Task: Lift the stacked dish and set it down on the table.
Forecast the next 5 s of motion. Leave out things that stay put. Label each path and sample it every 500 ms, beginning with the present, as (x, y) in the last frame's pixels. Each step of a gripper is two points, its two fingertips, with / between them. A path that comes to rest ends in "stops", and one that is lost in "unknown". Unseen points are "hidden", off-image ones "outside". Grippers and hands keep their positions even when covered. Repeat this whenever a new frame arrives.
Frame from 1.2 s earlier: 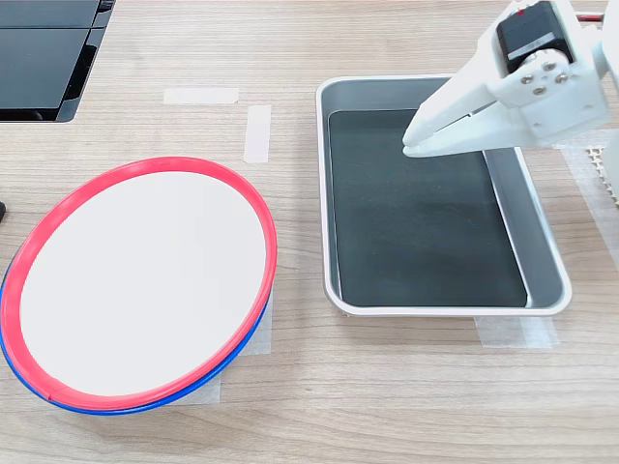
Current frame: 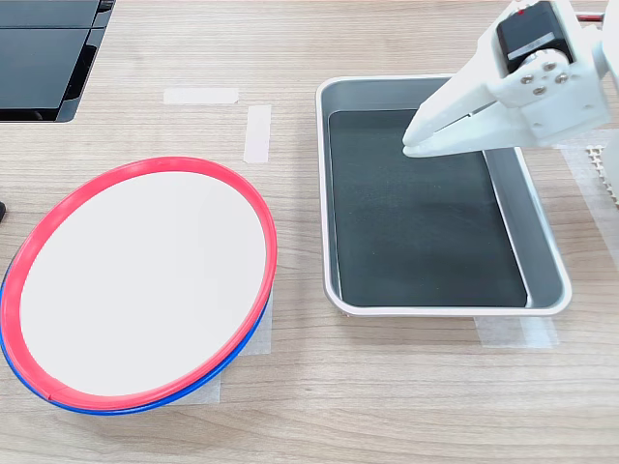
red-rimmed white bowl: (139, 283) (139, 283) (139, 283) (137, 284) (135, 285) (131, 281) (126, 276) (121, 269) (121, 206) (145, 34) (172, 79)
white robot gripper: (403, 142)/(404, 153) (365, 173)/(379, 179) (299, 205)/(335, 205) (278, 220)/(314, 216) (257, 236)/(293, 227) (246, 236)/(278, 232) (238, 233)/(264, 236) (234, 220)/(256, 232) (246, 149)/(263, 171) (264, 27)/(255, 65) (259, 67)/(261, 96)

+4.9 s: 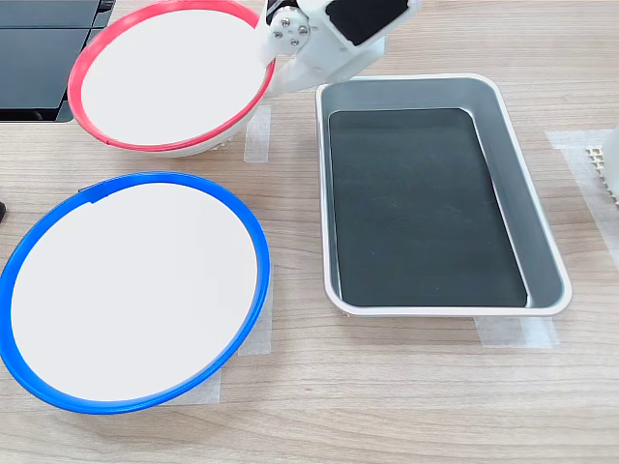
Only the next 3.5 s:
red-rimmed white bowl: (171, 77) (173, 87) (176, 95) (180, 97) (183, 99) stops
white robot gripper: (259, 66)/(261, 95) (259, 71)/(262, 99) (268, 79)/(271, 105) (310, 103)/(312, 123) (352, 126)/(353, 141) (381, 142)/(382, 153) (392, 145)/(392, 156) (402, 148)/(403, 159)

